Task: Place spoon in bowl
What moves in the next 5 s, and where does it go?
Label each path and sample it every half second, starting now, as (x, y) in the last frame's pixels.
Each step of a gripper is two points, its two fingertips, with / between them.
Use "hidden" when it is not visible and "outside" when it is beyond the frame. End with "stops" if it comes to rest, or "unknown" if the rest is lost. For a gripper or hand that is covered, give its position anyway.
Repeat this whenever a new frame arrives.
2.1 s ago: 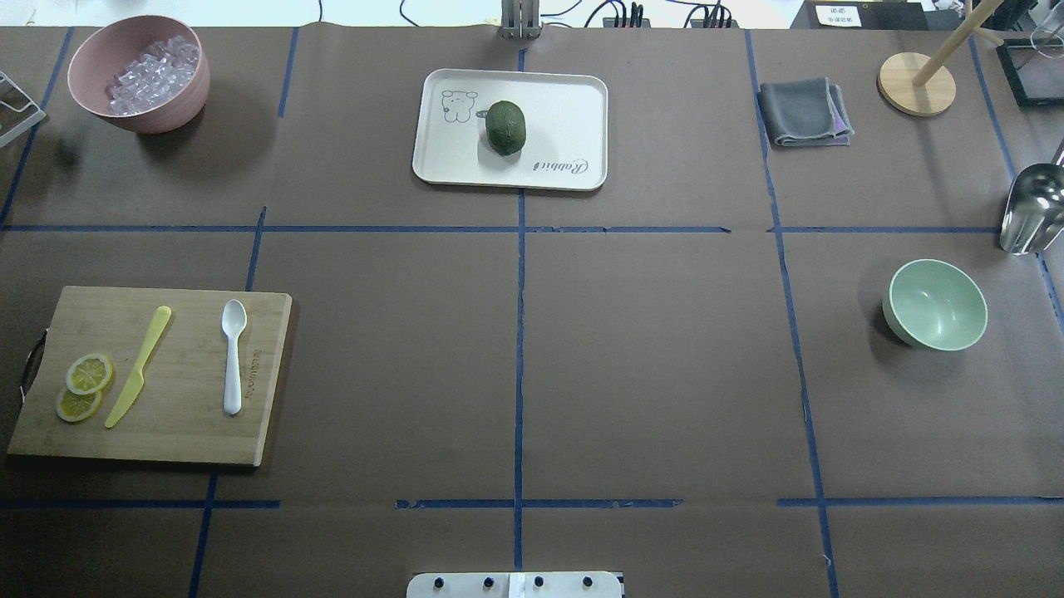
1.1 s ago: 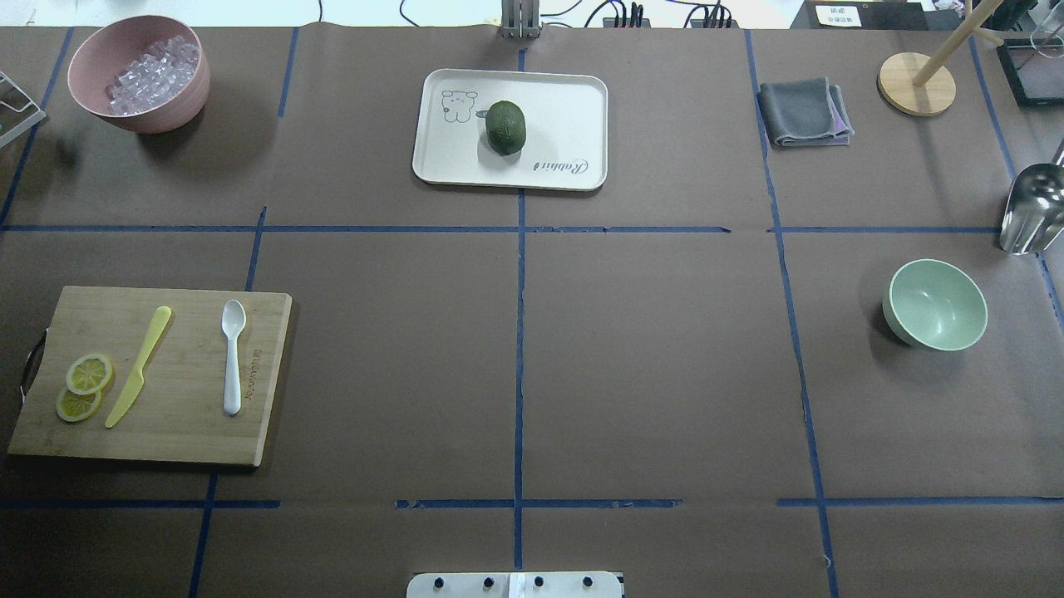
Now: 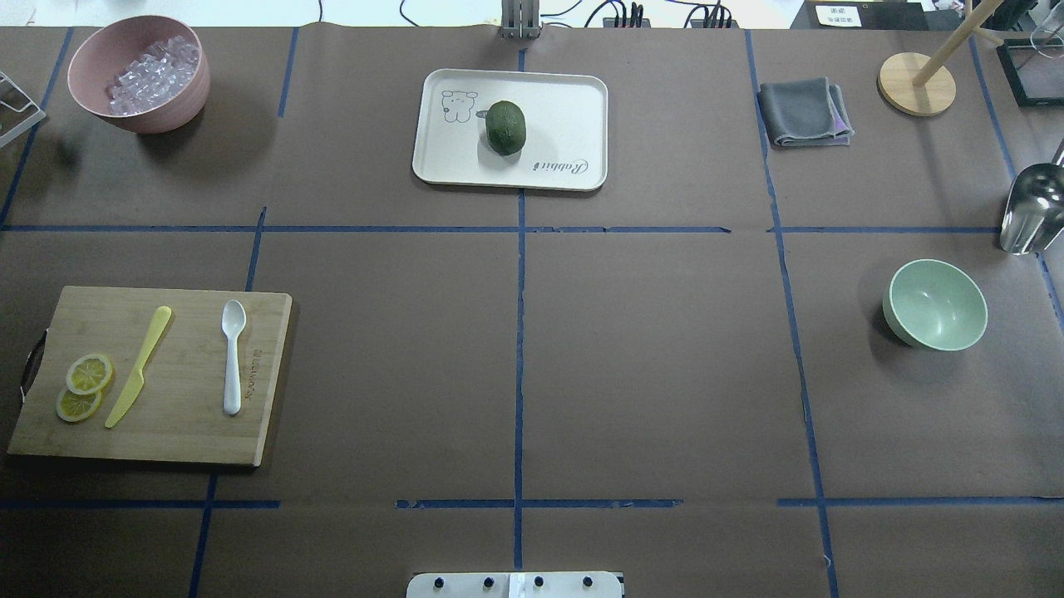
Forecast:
green bowl: (934, 306) (934, 306) (934, 306) (934, 306) (934, 306) (930, 297) (908, 258) (805, 250) (631, 271) (567, 299) (536, 324)
robot's right gripper: outside (1022, 243)/outside (953, 273)/(1008, 279) (951, 292)/(1006, 299) (949, 299)/(997, 304) (965, 304)/(971, 305) (959, 277)/(961, 277) (863, 231)/(865, 231) (674, 279)/(677, 280) (592, 317)/(595, 317) (579, 334)/(582, 334)

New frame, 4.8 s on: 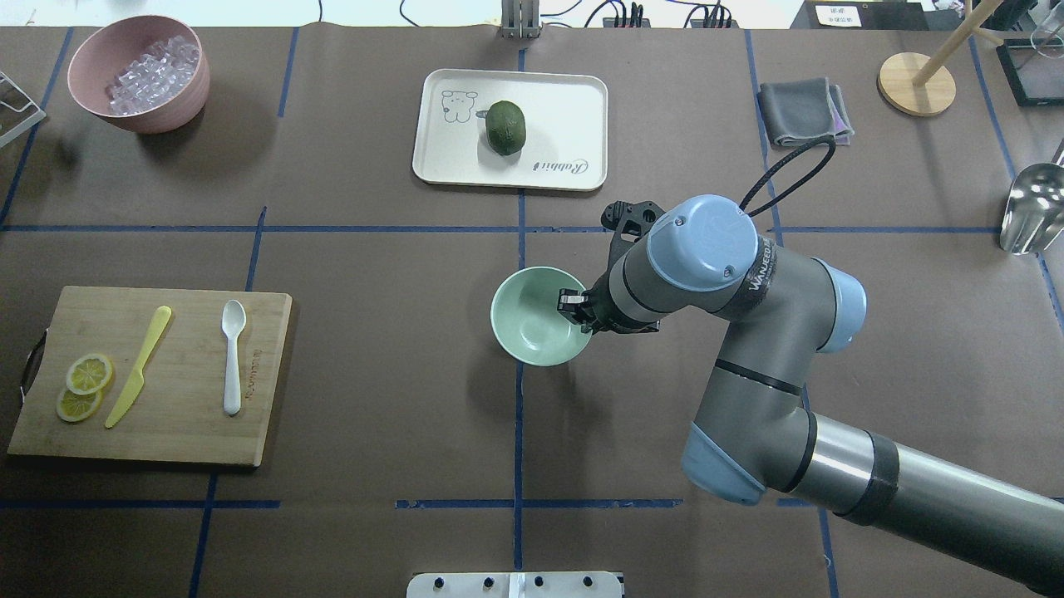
green bowl: (542, 316) (529, 335) (522, 342) (517, 348) stops
robot's left gripper: outside outside outside outside outside outside (10, 270)/(85, 269) (127, 315)/(196, 310) (185, 337)/(250, 334) (204, 344)/(264, 341) (207, 346)/(259, 344)
robot's right gripper: (586, 327)/(589, 328) (573, 344)/(576, 344) (562, 355)/(565, 356) (551, 354)/(570, 357) (535, 335)/(596, 344) (579, 290)/(643, 299) (686, 238)/(752, 233) (809, 203)/(873, 192) (919, 190)/(982, 177) (966, 189)/(1029, 179) (968, 190)/(1031, 180)

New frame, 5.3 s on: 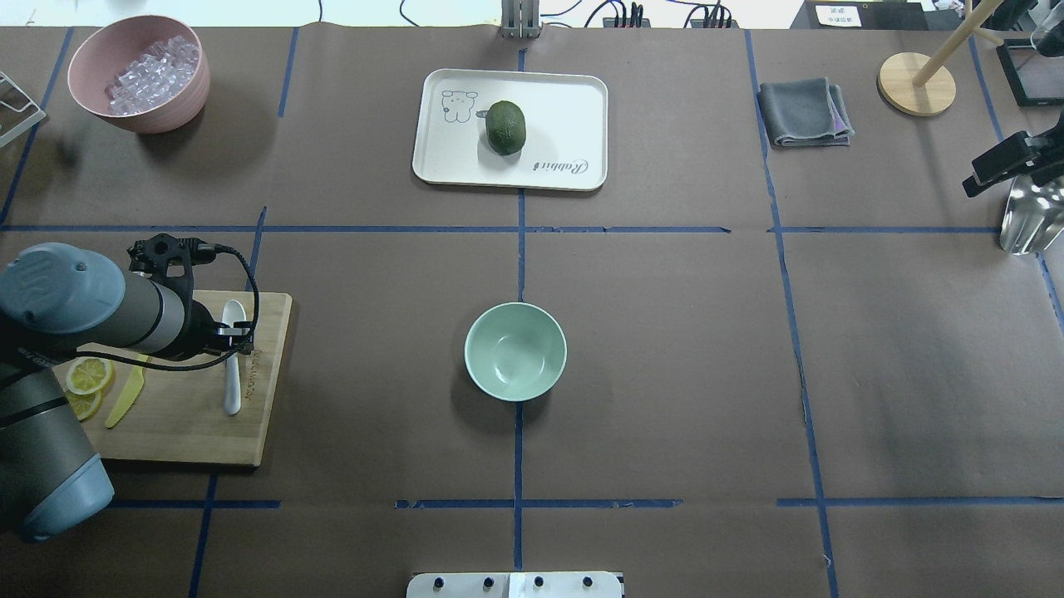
white plastic spoon: (233, 352) (230, 354) (270, 346) (405, 339) (491, 361) (511, 379) (512, 377) stops
robot's left gripper: (219, 347)/(248, 346) (228, 347)/(238, 347) (248, 346)/(259, 345) (417, 327)/(427, 324) (485, 348)/(495, 345) (507, 370)/(517, 367) (504, 372)/(521, 367) (479, 368)/(539, 353) (392, 325)/(458, 309) (216, 268)/(288, 263) (14, 231)/(88, 237)
robot's right gripper: (969, 191)/(1032, 181) (970, 192)/(1033, 183) (982, 202)/(1044, 193) (1051, 225)/outside outside outside outside outside outside outside outside

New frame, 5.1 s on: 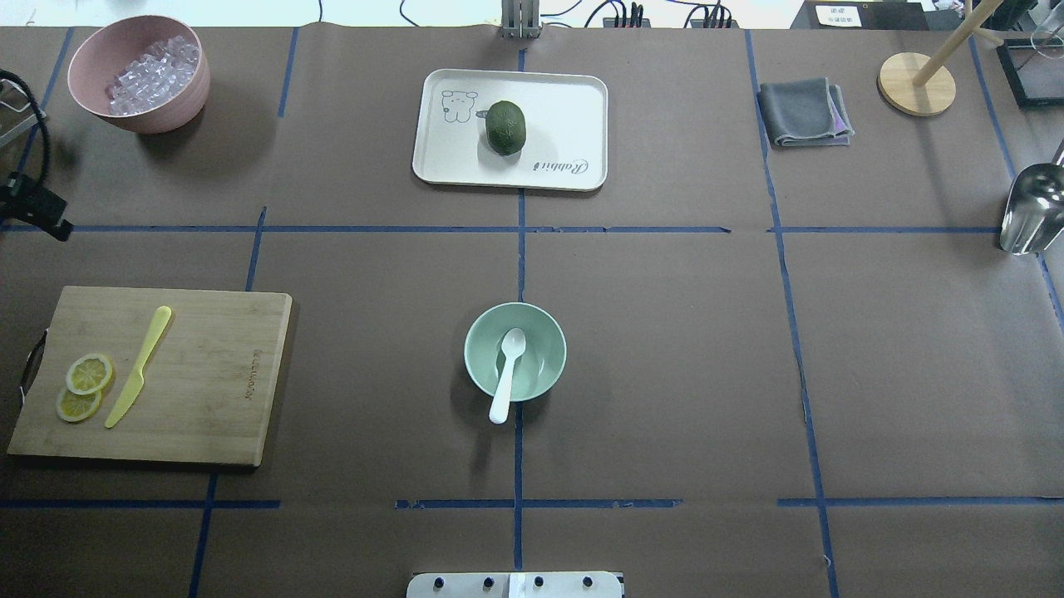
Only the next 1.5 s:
robot's left gripper: outside/(64, 233) outside outside outside

